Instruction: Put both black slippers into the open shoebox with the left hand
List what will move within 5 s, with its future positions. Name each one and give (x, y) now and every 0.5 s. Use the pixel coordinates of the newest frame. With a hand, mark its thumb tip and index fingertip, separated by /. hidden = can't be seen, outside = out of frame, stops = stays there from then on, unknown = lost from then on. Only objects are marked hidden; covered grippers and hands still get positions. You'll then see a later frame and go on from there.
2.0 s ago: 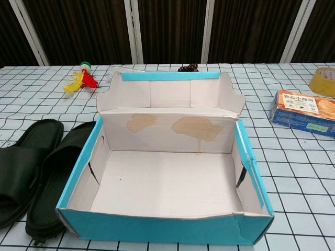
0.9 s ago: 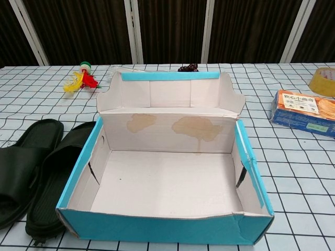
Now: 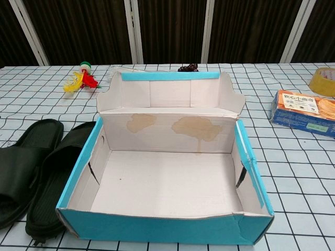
black slipper: (22, 168) (22, 168) (21, 169) (20, 168) (20, 165) (21, 163) (20, 163) (17, 163) (11, 153) (0, 120) (27, 51)
left robot hand: outside (0, 180)/(16, 129) (0, 188)/(22, 132) (0, 186)/(17, 128) (0, 182)/(15, 125) (0, 180)/(20, 125) (0, 180)/(22, 129) (0, 178)/(21, 124) (0, 167)/(10, 123) outside outside

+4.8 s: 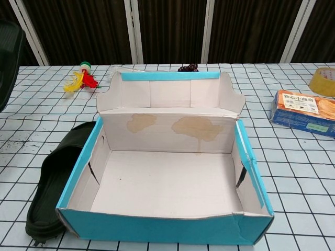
black slipper: (0, 73) (68, 19) (142, 35) (154, 75) (157, 100) (167, 106) (180, 111) (174, 108) (173, 115) (171, 119) (161, 121)
black slipper: (64, 179) (64, 179) (64, 179) (64, 179) (64, 179) (64, 179) (64, 179) (64, 179) (64, 179) (63, 179) (56, 180)
open turquoise shoebox: (166, 162) (166, 162) (166, 162) (166, 162) (166, 162) (166, 162) (166, 162) (167, 162) (167, 161) (166, 160) (159, 159)
left robot hand: outside (48, 11)/(99, 0) (87, 44)/(133, 34) (111, 84)/(145, 87) (121, 109)/(147, 122) (128, 115)/(150, 133) (139, 120)/(159, 139) (139, 116)/(159, 134) (137, 126)/(158, 145) (135, 130)/(156, 149) (127, 135)/(148, 155)

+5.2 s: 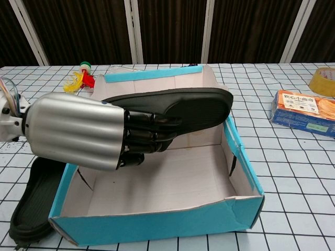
black slipper: (157, 122) (150, 123) (149, 130) (142, 132) (147, 129) (155, 130) (152, 141) (151, 135) (151, 132) (152, 134) (144, 132)
black slipper: (53, 181) (49, 181) (48, 181) (44, 183) stops
open turquoise shoebox: (155, 158) (150, 159) (148, 158) (141, 156) (150, 152) (166, 149) (163, 149) (162, 145) (162, 145) (162, 145) (154, 146)
left robot hand: (123, 137)/(143, 158) (120, 135)/(143, 153) (125, 141)/(146, 159) (120, 144)/(140, 163) (128, 141)/(150, 160) (141, 140)/(168, 159) (139, 146)/(169, 161) (139, 141)/(169, 154) (139, 137)/(172, 150) (136, 136)/(178, 145) (126, 132)/(167, 138)

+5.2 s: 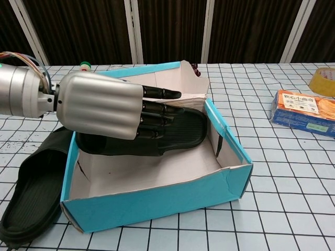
black slipper: (141, 131) (153, 135) (160, 136) (159, 137) (159, 137) (159, 137) (159, 137) (159, 137) (159, 137) (161, 135) (163, 133)
open turquoise shoebox: (150, 146) (161, 145) (170, 144) stops
left robot hand: (121, 131)/(163, 134) (137, 137)/(179, 143) (140, 142)/(181, 151) (129, 155)/(174, 164) (120, 152)/(172, 154) (86, 124)/(141, 109) (48, 128)/(93, 100) (59, 137)/(93, 108) (65, 139)/(94, 110) (72, 132)/(104, 100) (80, 123)/(115, 87)

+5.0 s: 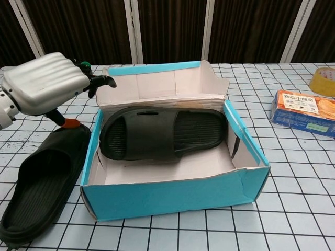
left robot hand: (80, 123)/(115, 87) (86, 122)/(122, 87) (88, 118)/(125, 83) (60, 116)/(96, 63) (17, 124)/(51, 56) (14, 141)/(55, 90) (34, 153)/(74, 110) (48, 161)/(86, 120) (52, 161)/(89, 120) (52, 162)/(87, 126) (51, 159)/(83, 128)

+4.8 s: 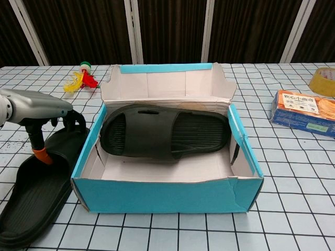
black slipper: (42, 186) (42, 177) (26, 125) (16, 40) (100, 26) (157, 61) (178, 81) (191, 98) (178, 121) (183, 128) (183, 135)
left robot hand: (51, 163)/(84, 131) (52, 153)/(82, 123) (46, 140)/(75, 109) outside (81, 15)/(183, 16) (150, 55)/(223, 62) (182, 76)/(243, 90) (199, 97)/(256, 119) (188, 120)/(242, 146) (199, 128)/(249, 152) (199, 136)/(247, 162)

